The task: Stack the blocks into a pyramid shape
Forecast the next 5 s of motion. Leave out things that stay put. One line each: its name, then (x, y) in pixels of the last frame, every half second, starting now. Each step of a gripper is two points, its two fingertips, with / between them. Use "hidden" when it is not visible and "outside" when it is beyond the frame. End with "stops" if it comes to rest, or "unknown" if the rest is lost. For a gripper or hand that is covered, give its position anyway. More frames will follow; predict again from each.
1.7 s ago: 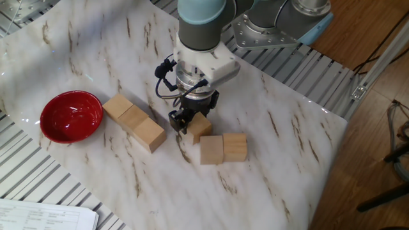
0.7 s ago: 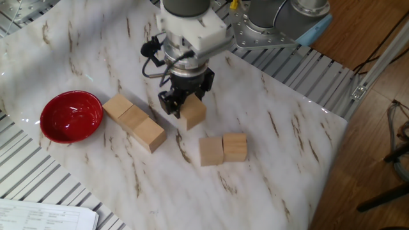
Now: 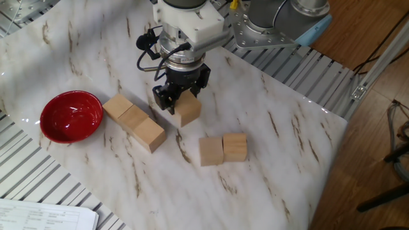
wooden block: (187, 109) (179, 111) (172, 113) (166, 114) (163, 115) (160, 112) (153, 106) (145, 100) (141, 96) (140, 97) (139, 99)
gripper: (183, 106)/(183, 107) (177, 108)/(177, 108) (169, 111)/(169, 111) (165, 113)/(164, 113) (160, 113)/(160, 113) (158, 111)/(158, 111) (150, 104)/(149, 104) (140, 97)/(139, 97) (140, 94)/(139, 94) (139, 96)/(138, 96) (136, 98)/(136, 98)

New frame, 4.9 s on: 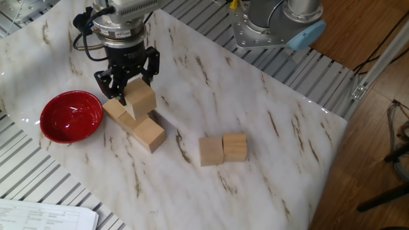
wooden block: (139, 99) (138, 99) (136, 100) (131, 99) (129, 98) (123, 94) (118, 92) (122, 97) (125, 98) (121, 96) (118, 94)
gripper: (137, 98)/(137, 98) (135, 98)/(135, 99) (135, 99)/(134, 99) (130, 98)/(130, 98) (128, 98)/(128, 98) (123, 94)/(123, 94) (113, 90)/(112, 90) (126, 99)/(126, 99) (120, 95)/(120, 95) (115, 93)/(114, 93) (114, 94)/(114, 94)

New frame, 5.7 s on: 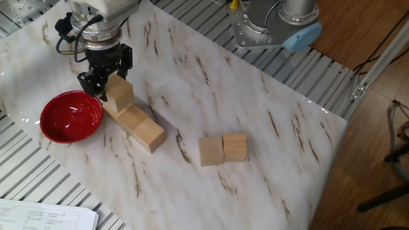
wooden block: (118, 93) (118, 94) (118, 95) (118, 96) (119, 98) (119, 100) (119, 101) (120, 103) stops
gripper: (116, 94)/(115, 94) (121, 94)/(121, 95) (118, 94)/(118, 95) (116, 97)/(116, 98) (116, 100)/(116, 100) (117, 101)/(117, 102) (118, 102)/(118, 102) (119, 104)/(118, 104) stops

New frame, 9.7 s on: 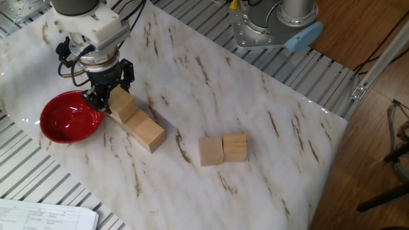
gripper: (123, 103)/(117, 109) (124, 102)/(116, 109) (125, 100)/(116, 108) (127, 98)/(116, 109) (130, 96)/(115, 110) (128, 94)/(112, 110) (127, 92)/(109, 110) (129, 88)/(107, 111) (130, 87)/(110, 109) stops

